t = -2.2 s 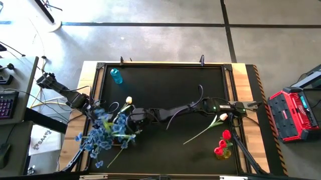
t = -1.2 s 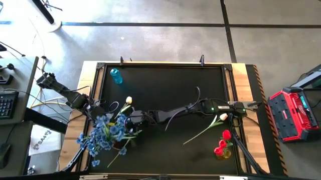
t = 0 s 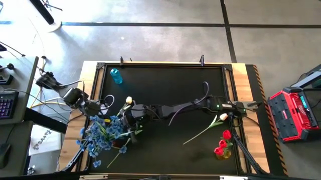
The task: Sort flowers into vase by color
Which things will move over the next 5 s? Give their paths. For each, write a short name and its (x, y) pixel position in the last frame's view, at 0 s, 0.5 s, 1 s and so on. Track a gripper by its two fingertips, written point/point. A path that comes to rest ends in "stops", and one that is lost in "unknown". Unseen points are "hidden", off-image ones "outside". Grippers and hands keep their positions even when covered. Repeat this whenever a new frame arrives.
left gripper: (103, 132)/(112, 129) (98, 125)/(108, 122) (100, 118)/(110, 116) (106, 112)/(116, 110) (112, 109)/(122, 108) (117, 109)/(127, 109) (121, 108)/(131, 111) (124, 106)/(134, 110) (124, 100)/(135, 104) (124, 104)/(134, 108) (124, 105)/(132, 109)
right gripper: (113, 127)/(118, 137) (117, 118)/(122, 127) (128, 95)/(130, 104) (142, 72)/(143, 80) (159, 59)/(159, 65) (169, 55)/(168, 60) (179, 50)/(177, 55) (186, 48)/(185, 52) (191, 48)/(191, 51) (193, 51)/(192, 54) (193, 51)/(192, 54)

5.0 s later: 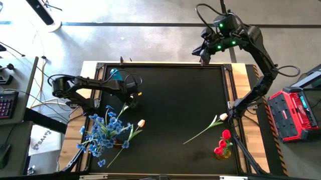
cream tulip: (121, 111) (126, 106) (132, 80) (114, 50) (107, 46) (109, 46) (111, 49) (113, 54) (111, 56) (114, 59) (114, 59)
left gripper: (124, 105)/(132, 109) (130, 101)/(132, 102) (132, 75)/(134, 75) (114, 46)/(115, 47) (107, 41)/(109, 42) (108, 41)/(110, 42) (111, 44)/(112, 45) (113, 50)/(114, 51) (110, 53)/(112, 55) (112, 59)/(116, 65) (112, 70)/(119, 72)
right gripper: (193, 51)/(192, 54) (191, 53)/(190, 55) (188, 52)/(188, 54) (188, 53)/(188, 55) (188, 53)/(188, 55) (188, 53)/(188, 55) (187, 54)/(187, 56) (187, 56)/(186, 58) (186, 56)/(186, 58) (186, 58)/(186, 60) (185, 60)/(184, 62)

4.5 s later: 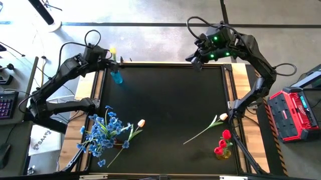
peach tulip: (130, 138) (130, 138) (130, 138) (130, 138) (130, 138) (130, 138) (130, 138) (135, 136) (143, 128) (148, 94) (123, 63)
left gripper: (112, 59)/(116, 65) (112, 70)/(119, 72) (116, 95)/(127, 91) (126, 112)/(137, 111) (133, 127)/(144, 129) (132, 130)/(143, 132) (135, 132)/(140, 134) (140, 128)/(143, 129) (147, 119)/(149, 119) (146, 86)/(148, 86) (120, 57)/(121, 58)
right gripper: (186, 58)/(186, 60) (185, 60)/(184, 62) (186, 57)/(185, 60) (187, 58)/(187, 60) (189, 58)/(188, 60) (190, 60)/(190, 62) (192, 62)/(192, 64) stops

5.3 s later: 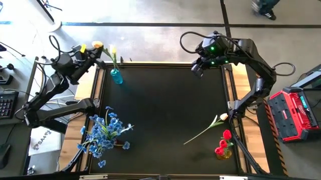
peach tulip: (106, 53) (108, 55) (109, 58) stops
pale peach tulip: (210, 127) (210, 127) (210, 127) (210, 127) (210, 127) (210, 127) (210, 127) (210, 127) (210, 127) (206, 124) (202, 121)
left gripper: (101, 48)/(103, 50) (104, 51)/(106, 53) (107, 54)/(108, 56) (107, 56)/(109, 62) (108, 58)/(109, 66) (114, 59)/(113, 68) (122, 58)/(119, 67) (123, 60)/(119, 67) stops
right gripper: (192, 62)/(192, 64) (192, 64)/(192, 66) (192, 66)/(192, 68) (186, 73)/(186, 75) (180, 85)/(180, 87) (178, 96)/(179, 98) (183, 107)/(186, 112) (193, 122)/(198, 129) (201, 127)/(207, 134) (200, 125)/(204, 130) (199, 124)/(201, 127)

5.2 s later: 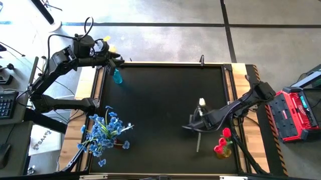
pale peach tulip: (201, 120) (184, 95) (163, 69) (162, 61) (161, 63) (146, 61) (109, 57) (104, 57) (102, 56) (107, 58) (111, 64)
left gripper: (125, 60)/(121, 66) (128, 54)/(131, 61) (145, 62)/(146, 69) (160, 62)/(161, 68) (162, 63)/(163, 68) (146, 62)/(147, 63) (108, 55)/(110, 56) (102, 55)/(104, 56) (100, 53)/(101, 54) (105, 56)/(107, 58) (108, 62)/(111, 69)
right gripper: (199, 123)/(200, 125) (183, 101)/(184, 103) (164, 75)/(164, 76) (162, 65)/(162, 66) (162, 67)/(161, 69) (167, 65)/(167, 69) (181, 62)/(179, 66) (181, 62)/(180, 65) (182, 61)/(180, 65) (182, 60)/(181, 64) (186, 64)/(185, 68)

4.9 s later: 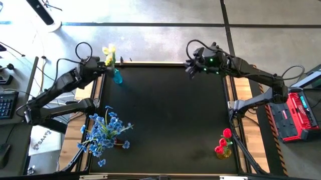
left gripper: (109, 61)/(112, 67) (103, 64)/(104, 73) (104, 68)/(104, 71) (123, 75)/(123, 78) (135, 86)/(135, 87) (139, 85)/(139, 87) (135, 91)/(135, 93) (135, 96)/(135, 98) (132, 97)/(132, 98) (128, 97)/(128, 98) (126, 96)/(126, 98)
right gripper: (185, 62)/(184, 66) (190, 73)/(188, 78) (204, 73)/(204, 76) (196, 89)/(196, 90) (205, 82)/(205, 83) (202, 83)/(202, 84) (202, 87)/(202, 88) (201, 89)/(201, 91) (203, 91)/(203, 93) (205, 94)/(205, 95) (205, 95)/(205, 96)

